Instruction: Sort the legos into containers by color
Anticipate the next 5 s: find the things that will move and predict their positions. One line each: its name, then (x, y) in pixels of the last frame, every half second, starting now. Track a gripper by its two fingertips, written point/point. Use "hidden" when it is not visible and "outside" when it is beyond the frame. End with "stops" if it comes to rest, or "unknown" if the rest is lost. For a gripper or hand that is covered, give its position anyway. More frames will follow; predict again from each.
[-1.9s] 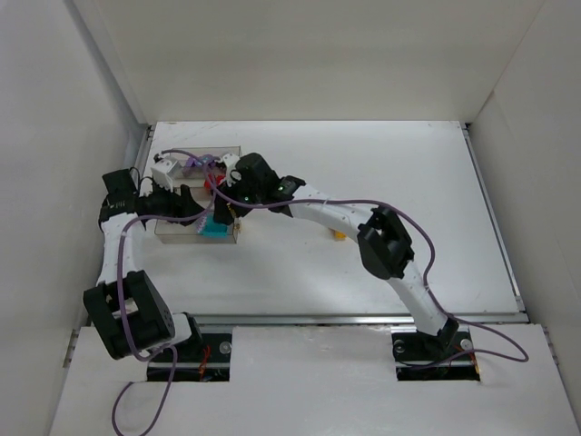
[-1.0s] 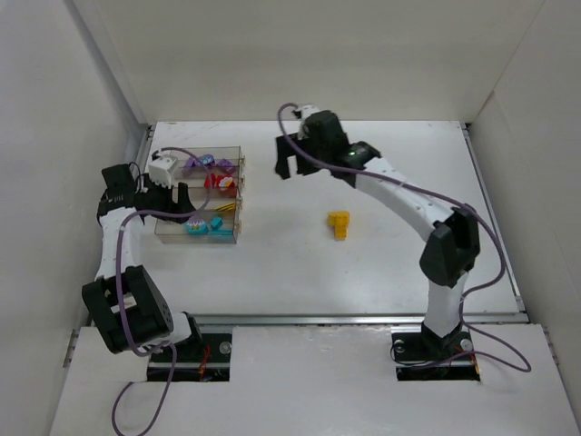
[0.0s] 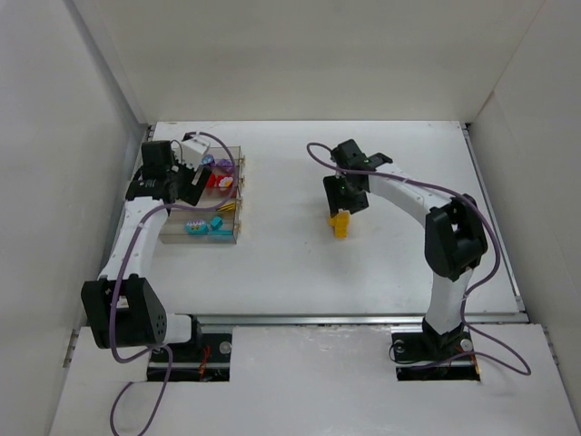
rounded yellow-orange lego: (334, 219) (333, 217) (312, 195) (283, 178) (278, 182) (275, 188) (274, 189) hidden (185, 195) (190, 198) (194, 202)
long yellow lego brick: (340, 229) (341, 228) (320, 208) (289, 192) (283, 191) (281, 194) (282, 198) (287, 209) (289, 213) stops
small yellow lego brick: (343, 217) (343, 216) (325, 198) (297, 183) (291, 185) (286, 186) (287, 192) (294, 201) (297, 205) stops
robot's left gripper: (169, 176)/(196, 191) (169, 177)/(197, 192) (186, 161)/(210, 188) (254, 155)/(256, 189) (274, 166)/(266, 194) (271, 175)/(269, 185) (258, 176)/(257, 186) (223, 168)/(227, 178) (182, 195)/(189, 199) (177, 202)/(194, 208) (177, 191)/(194, 198)
robot's right gripper: (333, 215)/(351, 212) (337, 219)/(347, 217) (315, 195)/(324, 193) (289, 180)/(295, 178) (280, 182)/(286, 179) (276, 182)/(281, 180) (280, 197)/(285, 194) (289, 203)/(294, 201) stops

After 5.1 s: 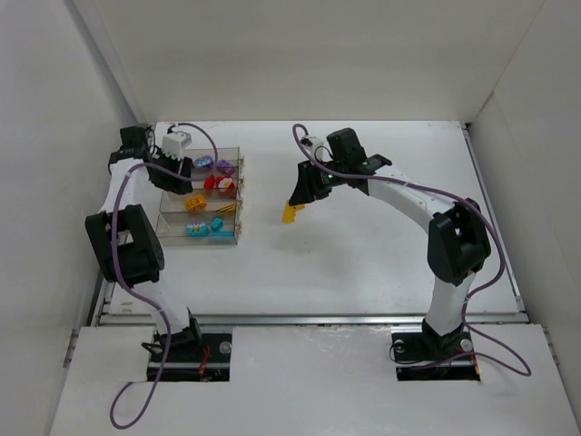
long yellow lego brick: (289, 213) (279, 195) (272, 179) (271, 180) (271, 181) (270, 181) (269, 181) hidden hidden hidden (175, 207)
small yellow lego brick: (297, 205) (290, 187) (283, 175) (281, 177) (281, 178) (281, 180) (284, 180) (297, 186) hidden hidden hidden
robot's left gripper: (178, 184)/(192, 189) (230, 153)/(245, 186) (262, 173)/(276, 201) (269, 185)/(273, 191) (269, 185)/(272, 192) (267, 185)/(271, 191) (266, 185)/(270, 191) (214, 180)/(220, 184) (171, 196)/(178, 198) (166, 201)/(182, 206) (159, 189)/(177, 193)
robot's right gripper: (289, 203)/(295, 200) (283, 181)/(289, 182) (273, 169)/(280, 171) (271, 171)/(278, 173) (268, 171)/(281, 175) (272, 177)/(282, 180) (278, 178)/(284, 180) (293, 185)/(299, 187) (293, 187)/(300, 189) (293, 187)/(300, 189) (278, 179)/(285, 180)

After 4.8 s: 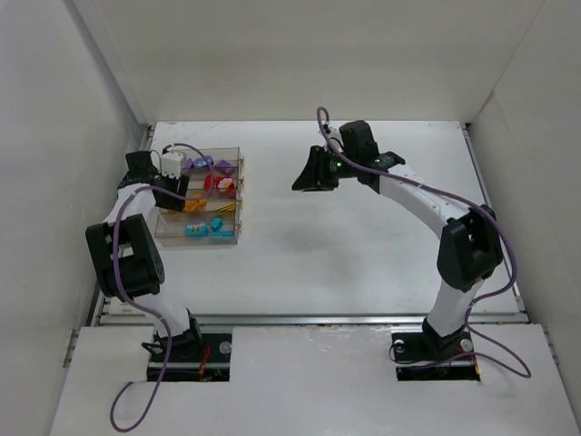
robot's left gripper: (166, 199)/(183, 204) (126, 176)/(151, 175) (195, 180)/(214, 202) (215, 165)/(230, 188) (223, 157)/(235, 171) (231, 155)/(238, 163) (233, 159)/(238, 165) (234, 163)/(239, 168) (223, 167)/(229, 172) (207, 197)/(213, 200) (208, 205)/(215, 208)
robot's right gripper: (293, 187)/(300, 189) (220, 173)/(227, 174) (219, 182)/(226, 183) (220, 182)/(226, 184) (224, 166)/(229, 170) (222, 160)/(226, 164) (225, 161)/(230, 167) (229, 162)/(241, 175) (250, 155)/(262, 168) (281, 170)/(295, 182) (281, 170)/(296, 182)

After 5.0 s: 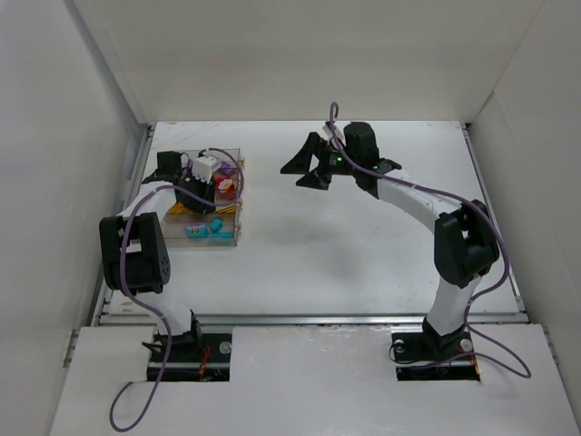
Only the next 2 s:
robot's left gripper: (208, 205)/(215, 208) (203, 195)/(216, 201) (106, 137)/(143, 138) (28, 167)/(68, 151) (35, 167)/(77, 151)
robot's right gripper: (281, 170)/(296, 182) (282, 170)/(296, 182) (373, 130)/(403, 140) (438, 137)/(475, 151) (446, 130)/(483, 147)

